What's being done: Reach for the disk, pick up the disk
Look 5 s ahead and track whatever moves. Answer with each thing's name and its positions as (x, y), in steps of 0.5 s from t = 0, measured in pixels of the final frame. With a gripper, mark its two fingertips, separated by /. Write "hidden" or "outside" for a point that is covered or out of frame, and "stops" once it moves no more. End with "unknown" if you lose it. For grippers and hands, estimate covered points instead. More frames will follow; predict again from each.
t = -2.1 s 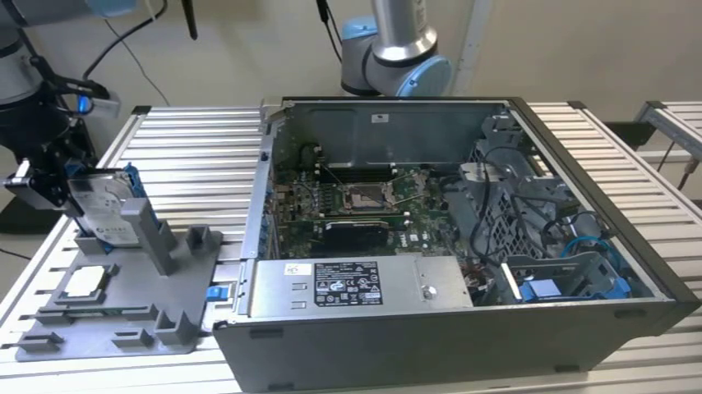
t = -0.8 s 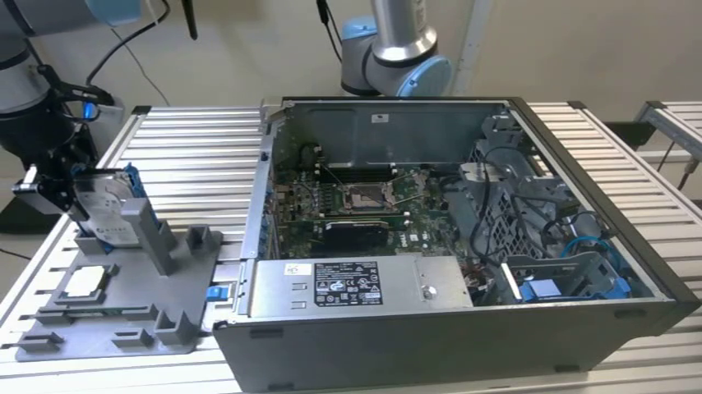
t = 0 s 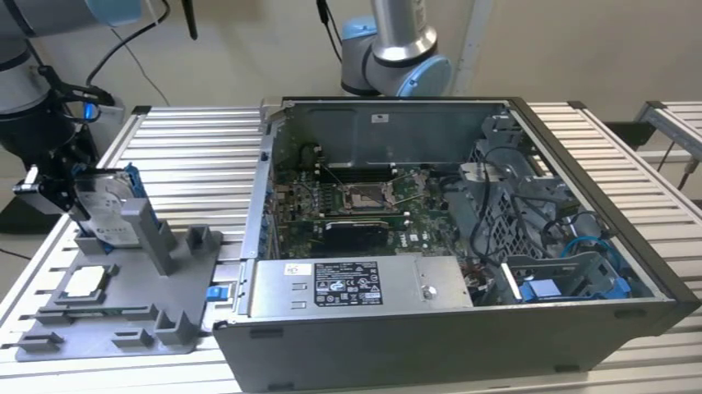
gripper: (98, 182)/(75, 225) (91, 208)/(91, 208) stops

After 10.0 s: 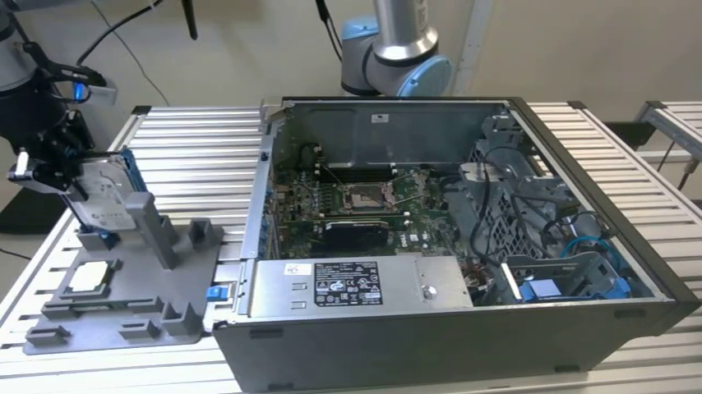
hard disk in blue caddy: (105, 193) (102, 186) (99, 180) (97, 174) (93, 169) (89, 161) (87, 154) (83, 148) (80, 143) (77, 137) (74, 132)
gripper: (84, 193)/(84, 193) (80, 187)/(80, 187) (76, 181)/(76, 181) (72, 174)/(72, 174) (67, 167)/(67, 167) (63, 161)/(63, 161) (59, 155)/(59, 155) (55, 149)/(55, 149) (51, 143)/(51, 143) (48, 138)/(48, 138) (44, 133)/(44, 133)

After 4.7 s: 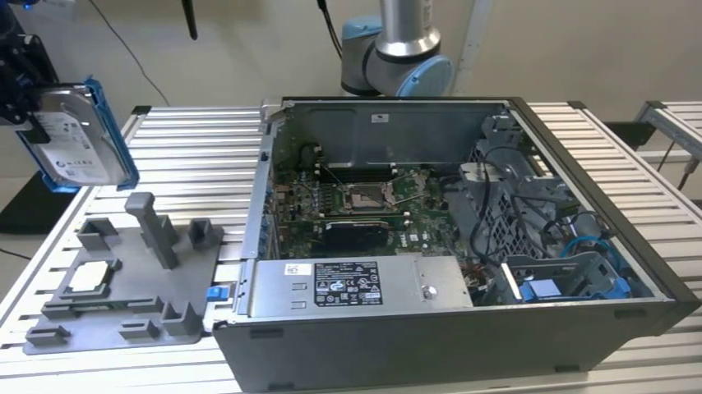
hard disk in blue caddy: (76, 135) (72, 130) (69, 125) (66, 120) (63, 116) (59, 110) (54, 100) (49, 90) (43, 78) (34, 60) (25, 43)
gripper: (46, 136)/(46, 136) (43, 131)/(43, 131) (40, 126)/(40, 126) (37, 121)/(37, 121) (35, 118)/(35, 118) (31, 112)/(31, 112) (26, 105)/(26, 105) (21, 96)/(21, 96) (10, 79)/(10, 79) outside outside

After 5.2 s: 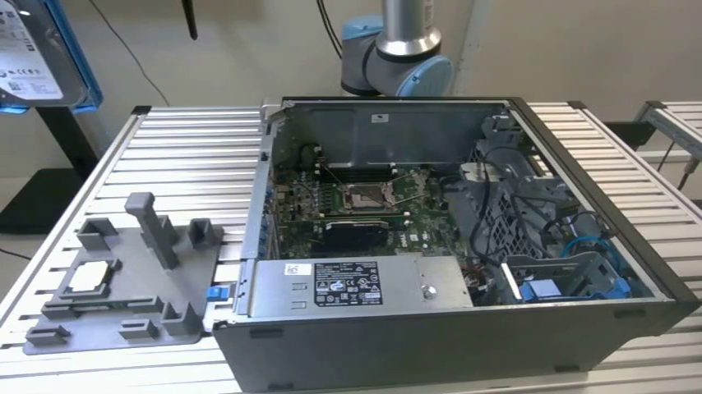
hard disk in blue caddy: (22, 36) (20, 32) (19, 30) (21, 30) (27, 30) (37, 30) (49, 30) (57, 29) (65, 29) (72, 28) (68, 18)
gripper: outside outside outside outside outside outside (9, 27)/(9, 27) (20, 27)/(20, 27) (29, 27)/(29, 27) (33, 26)/(33, 26) (27, 16)/(27, 16)

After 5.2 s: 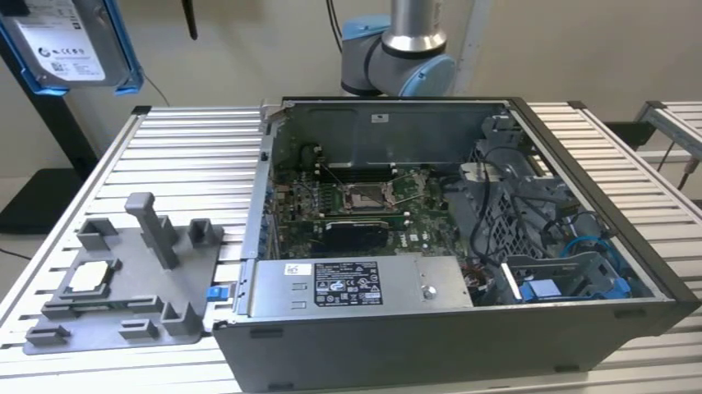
hard disk in blue caddy: (67, 14) (64, 7) (71, 3) (91, 6) (112, 8) (132, 11) (152, 13) (169, 13) (187, 13) (209, 13) (217, 13)
gripper: (24, 10)/(24, 10) outside outside outside outside outside outside outside outside outside (194, 0)/(194, 0)

